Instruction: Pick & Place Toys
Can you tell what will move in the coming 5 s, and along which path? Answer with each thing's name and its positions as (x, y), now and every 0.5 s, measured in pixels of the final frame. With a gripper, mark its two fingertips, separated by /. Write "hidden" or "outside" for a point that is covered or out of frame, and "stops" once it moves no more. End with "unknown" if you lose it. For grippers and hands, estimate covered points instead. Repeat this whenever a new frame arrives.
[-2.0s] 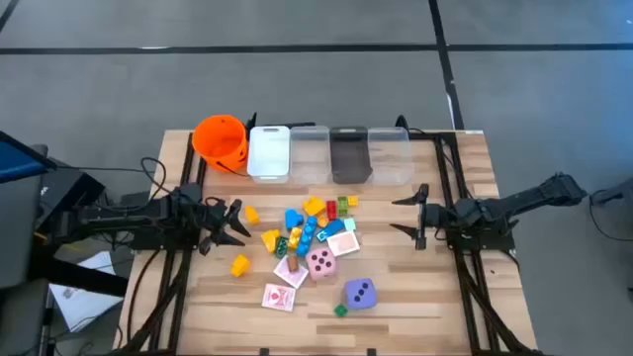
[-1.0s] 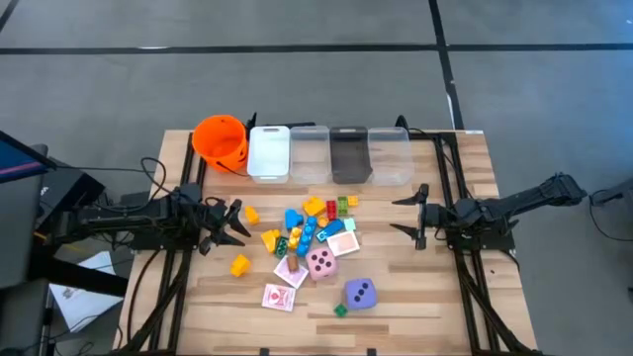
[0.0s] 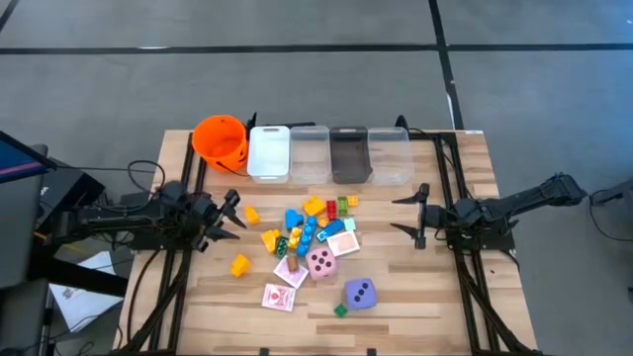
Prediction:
robot's left gripper: (247, 228)/(241, 237) (250, 195)/(249, 205) (252, 180)/(253, 190) (258, 182)/(257, 190) (264, 180)/(265, 187) (254, 165)/(256, 172) (270, 173)/(271, 179) (274, 174)/(275, 180) (274, 173)/(275, 179) (268, 163)/(269, 169) (266, 161)/(269, 167)
robot's right gripper: (389, 223)/(391, 203) (391, 220)/(392, 200) (393, 214)/(390, 202) (391, 248)/(386, 229) (391, 248)/(394, 230) (380, 265)/(382, 246) (381, 290)/(375, 269) (377, 285)/(373, 265) (375, 285)/(370, 264) (372, 278)/(372, 262) (380, 302)/(375, 280)

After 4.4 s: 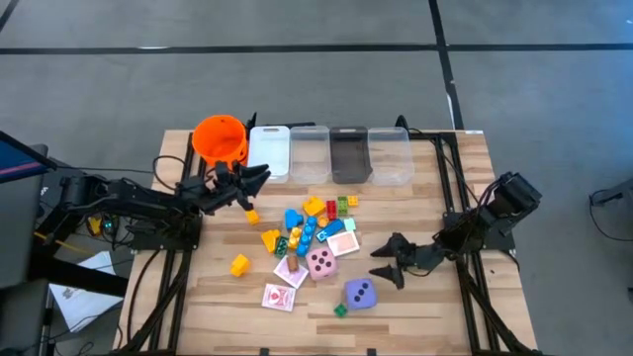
purple die: (360, 294) (360, 294) (360, 294) (359, 296) (358, 299) (357, 299) (357, 299) (357, 299) (356, 299) (350, 287) (343, 276)
robot's right gripper: (370, 272)/(371, 256) (379, 300)/(374, 279) (381, 304)/(374, 278) (378, 312)/(370, 285) (373, 310)/(370, 283) (369, 312)/(367, 284) (367, 312)/(369, 284) (367, 316)/(370, 288) (367, 312)/(371, 285) (360, 309)/(368, 282) (349, 292)/(361, 269)

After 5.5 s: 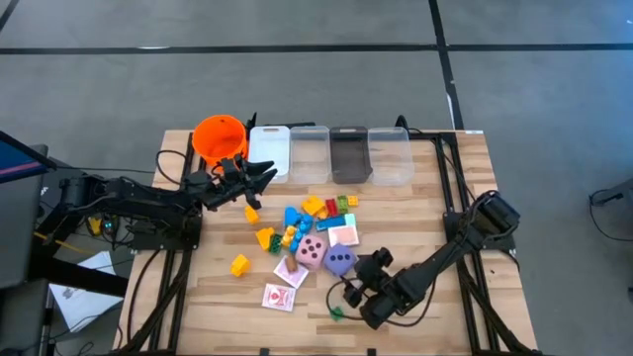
purple die: (339, 260) (335, 243) stops
red-backed card deck: (343, 236) (339, 222) stops
small orange block: (321, 213) (325, 194) stops
red brick: (331, 208) (334, 192) stops
blue rectangular block: (330, 223) (333, 206) stops
robot's right gripper: (340, 274)/(357, 255) (354, 252)/(375, 237) (360, 271)/(373, 248) (384, 255)/(395, 229) (382, 252)/(387, 227) (368, 247)/(376, 223) (360, 258)/(365, 232) (360, 264)/(363, 237) (359, 262)/(362, 235) (354, 256)/(359, 230) (352, 250)/(359, 227)

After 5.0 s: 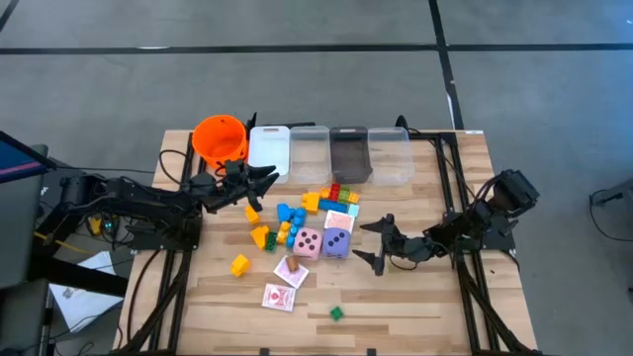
dark green brick: (271, 241) (271, 241) (271, 241) (267, 240) (265, 240) (260, 239) stops
robot's left gripper: (277, 168)/(280, 174) (277, 168)/(280, 174) (277, 168)/(280, 174) (277, 169)/(280, 175) (277, 169)/(280, 175) (277, 169)/(280, 175) (278, 169)/(280, 175) (284, 190)/(285, 199) (281, 185)/(283, 193) (279, 176)/(282, 184) (272, 159)/(276, 167)
robot's right gripper: (352, 250)/(359, 227) (345, 255)/(352, 231) (344, 254)/(350, 230) (338, 257)/(343, 232) (336, 253)/(341, 230) (334, 247)/(338, 233) (345, 222)/(348, 213) (346, 253)/(347, 232) (346, 261)/(346, 236) (345, 259)/(353, 235) (334, 260)/(346, 236)

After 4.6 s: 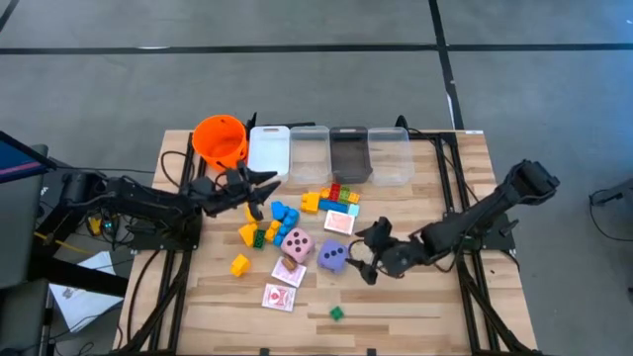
purple die: (332, 255) (332, 255) (332, 254) (331, 257) (329, 261) (323, 260) (325, 244) (324, 231) (316, 227) stops
red-backed card deck: (339, 222) (339, 222) (339, 222) (339, 222) (339, 222) (339, 222) (339, 221) (336, 219) (331, 217) (326, 215) (323, 214)
blue rectangular block: (333, 206) (333, 206) (333, 206) (333, 206) (333, 206) (333, 206) (333, 205) (331, 203) (326, 201) (322, 199) (320, 199)
robot's left gripper: (278, 172)/(281, 180) (272, 160)/(276, 168) (273, 160)/(277, 169) (273, 161)/(278, 170) (273, 161)/(278, 170) (274, 161)/(278, 170) (274, 161)/(278, 170) (274, 161)/(278, 170) (274, 161)/(278, 170) (286, 161)/(290, 170) (290, 171)/(292, 175)
robot's right gripper: (345, 258)/(355, 234) (332, 261)/(344, 237) (330, 266)/(341, 243) (333, 263)/(345, 241) (337, 265)/(348, 242) (327, 274)/(337, 250) (335, 258)/(346, 239) (333, 240)/(336, 237) (332, 221)/(332, 221) (361, 191)/(364, 187) (337, 224)/(340, 209)

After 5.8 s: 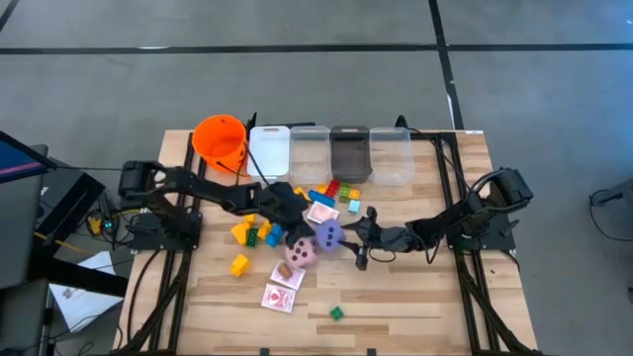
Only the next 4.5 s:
robot's left gripper: (315, 231)/(315, 231) (310, 208)/(310, 208) (312, 203)/(312, 203) (324, 225)/(324, 225) (326, 221)/(326, 221) (326, 217)/(326, 217) (327, 220)/(327, 220) (323, 225)/(323, 225) stops
robot's right gripper: (337, 241)/(341, 228) (348, 243)/(353, 231) (354, 230)/(360, 218) (352, 242)/(358, 230) (349, 245)/(354, 233) (348, 261)/(354, 238) (346, 251)/(354, 228) (343, 245)/(352, 222) (337, 246)/(344, 222) (334, 246)/(341, 222)

